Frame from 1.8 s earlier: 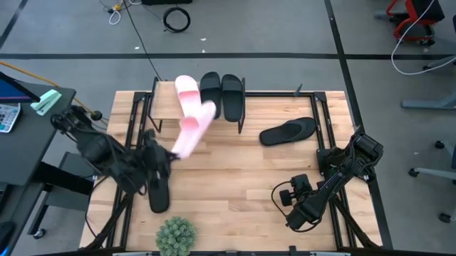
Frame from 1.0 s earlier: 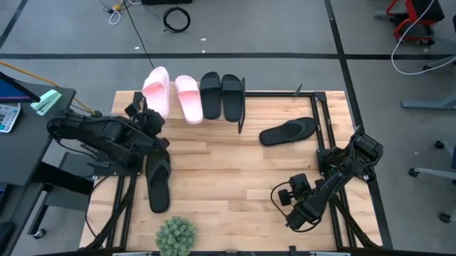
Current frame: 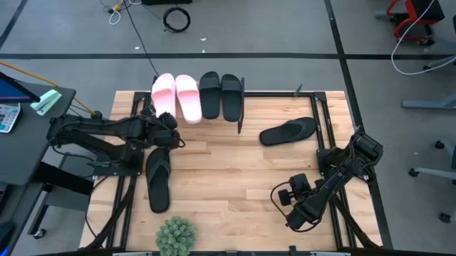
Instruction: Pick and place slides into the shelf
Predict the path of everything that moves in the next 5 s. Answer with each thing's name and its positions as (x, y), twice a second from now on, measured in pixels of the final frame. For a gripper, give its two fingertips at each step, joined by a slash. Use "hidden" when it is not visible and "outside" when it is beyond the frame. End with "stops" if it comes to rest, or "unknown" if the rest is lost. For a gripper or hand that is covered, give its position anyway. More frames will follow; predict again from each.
robot's left gripper: (168, 120)/(168, 120) (169, 118)/(170, 119) (167, 118)/(168, 119) (164, 118)/(165, 120) (161, 113)/(165, 119) (164, 115)/(168, 122) (163, 148)/(166, 153) (150, 165)/(153, 169) (153, 166)/(158, 171) (154, 166)/(158, 169) (171, 173)/(171, 173)
robot's right gripper: (297, 186)/(298, 185) (297, 185)/(298, 185) (297, 185)/(298, 185) (297, 185)/(298, 185) (297, 185)/(298, 185) (296, 185)/(297, 185) (287, 177)/(287, 177) (286, 176)/(286, 176) (283, 172)/(284, 172) (282, 171)/(282, 171) (281, 169)/(282, 168)

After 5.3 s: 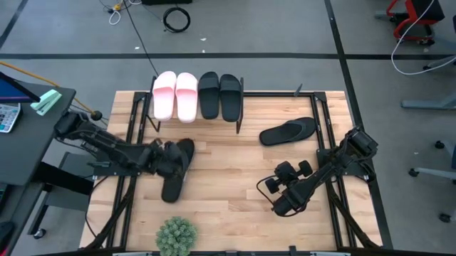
black flip-flop: (178, 170) (183, 156) (182, 154) (182, 154) (182, 154) (184, 150) (186, 136) (188, 124) stops
robot's left gripper: (176, 156)/(176, 156) (180, 143)/(180, 143) (180, 138)/(183, 141) (181, 162)/(183, 164) (177, 182)/(177, 182) (177, 180)/(177, 180) (182, 158)/(182, 158) (187, 148)/(188, 149) (187, 150)/(188, 150) (204, 149)/(204, 151) (206, 150)/(207, 150)
robot's right gripper: (281, 166)/(281, 166) (280, 164)/(280, 164) (275, 168)/(276, 168) (273, 171)/(274, 170) (273, 171)/(274, 171) (273, 171)/(274, 171) (273, 171)/(274, 171) (273, 171)/(273, 171) (272, 168)/(272, 168) (279, 160)/(280, 160) (282, 151)/(286, 147)

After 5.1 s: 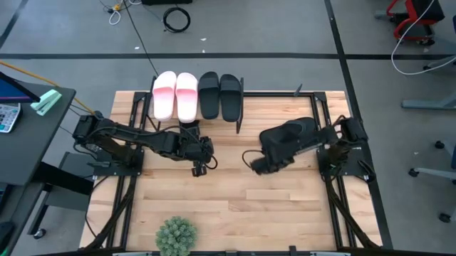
black flip-flop: (288, 132) (288, 132) (288, 132) (288, 132) (272, 151) (264, 174) (266, 192) (271, 196) (271, 196) (274, 194) (279, 191)
robot's right gripper: (282, 147)/(286, 142) (282, 142)/(286, 134) (291, 143)/(295, 135) (290, 143)/(291, 141) (284, 155)/(284, 154) (266, 187)/(266, 187) (278, 201)/(278, 198) (281, 206)/(281, 200) (255, 220)/(256, 211) (242, 229)/(243, 221) (260, 232)/(262, 224)

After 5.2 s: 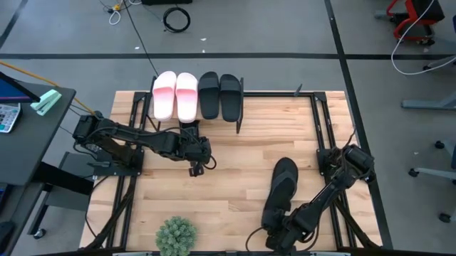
black flip-flop: (281, 190) (286, 186) (287, 183) (287, 183) (288, 182) (289, 181) (288, 181) (288, 181) (288, 181) (289, 178) (289, 174)
robot's right gripper: (268, 226)/(270, 219) (272, 224)/(274, 217) (274, 218)/(276, 211) (274, 215)/(276, 208) (274, 213)/(276, 206) (275, 208)/(277, 203) (274, 207)/(274, 207) (268, 209)/(268, 209) (273, 216)/(275, 209) (288, 197)/(290, 190) (292, 176)/(296, 171)

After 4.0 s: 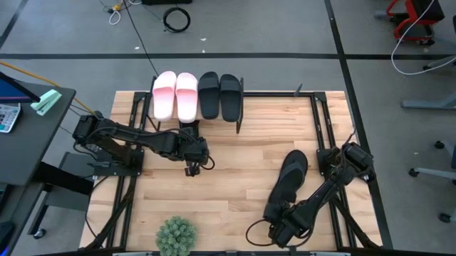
black flip-flop: (288, 181) (289, 178) (289, 174) (289, 171) (286, 171) (286, 171) (286, 170) (285, 170) (265, 184) (237, 192) (222, 165)
robot's left gripper: (197, 150)/(197, 150) (197, 149)/(197, 151) (198, 149)/(198, 151) (198, 150)/(198, 150) (198, 150)/(198, 150) (198, 150)/(198, 150) (198, 150)/(198, 151) (198, 150)/(198, 150) (198, 151)/(198, 151) (182, 157)/(182, 157) (179, 153)/(179, 153)
robot's right gripper: (273, 216)/(275, 209) (288, 197)/(290, 190) (292, 176)/(296, 171) (297, 168)/(299, 164) (280, 168)/(280, 168) (281, 169)/(283, 166) (286, 167)/(289, 159) (292, 161)/(294, 158) (275, 169)/(275, 169) (239, 174)/(239, 174) (225, 145)/(225, 145)

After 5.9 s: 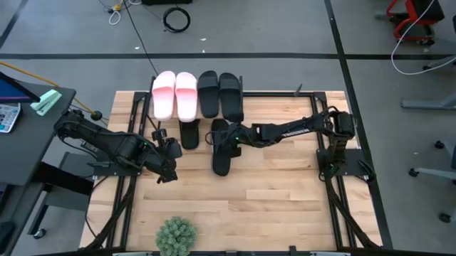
black flip-flop: (222, 146) (223, 147) (224, 147) (225, 140) (225, 122) stops
robot's left gripper: (179, 153)/(179, 153) (178, 154)/(179, 155) (179, 158)/(179, 159) (179, 158)/(179, 159) (179, 158)/(179, 159) (177, 156)/(177, 156) (181, 146)/(181, 146) (183, 134)/(183, 134) (188, 135)/(188, 135) (190, 141)/(190, 141) (188, 142)/(188, 142)
robot's right gripper: (222, 132)/(222, 131) (220, 145)/(221, 141) (222, 184)/(222, 183) (221, 169)/(221, 169) (225, 144)/(225, 144) (222, 155)/(222, 155) (231, 161)/(231, 160) (233, 168)/(233, 167) stops

